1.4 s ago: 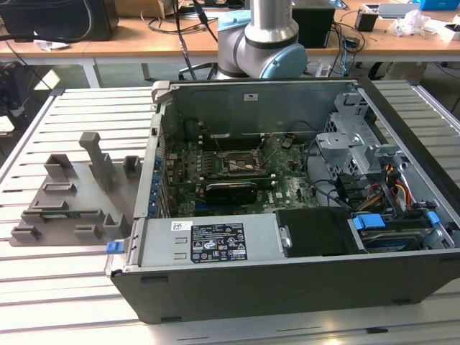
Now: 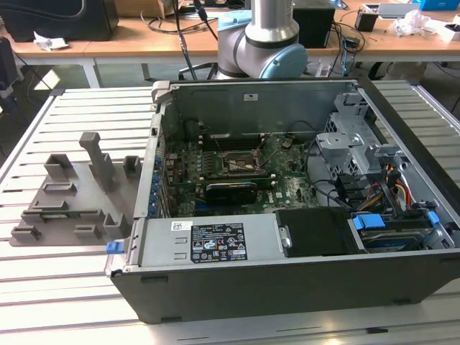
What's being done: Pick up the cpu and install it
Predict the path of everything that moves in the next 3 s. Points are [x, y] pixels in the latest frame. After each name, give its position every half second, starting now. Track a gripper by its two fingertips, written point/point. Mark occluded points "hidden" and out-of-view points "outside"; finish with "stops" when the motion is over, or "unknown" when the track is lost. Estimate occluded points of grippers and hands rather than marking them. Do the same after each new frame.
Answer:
gripper: [12, 109]/outside [7, 100]/outside [6, 94]/outside [8, 91]/outside [10, 90]/outside [19, 90]/outside [31, 90]/outside

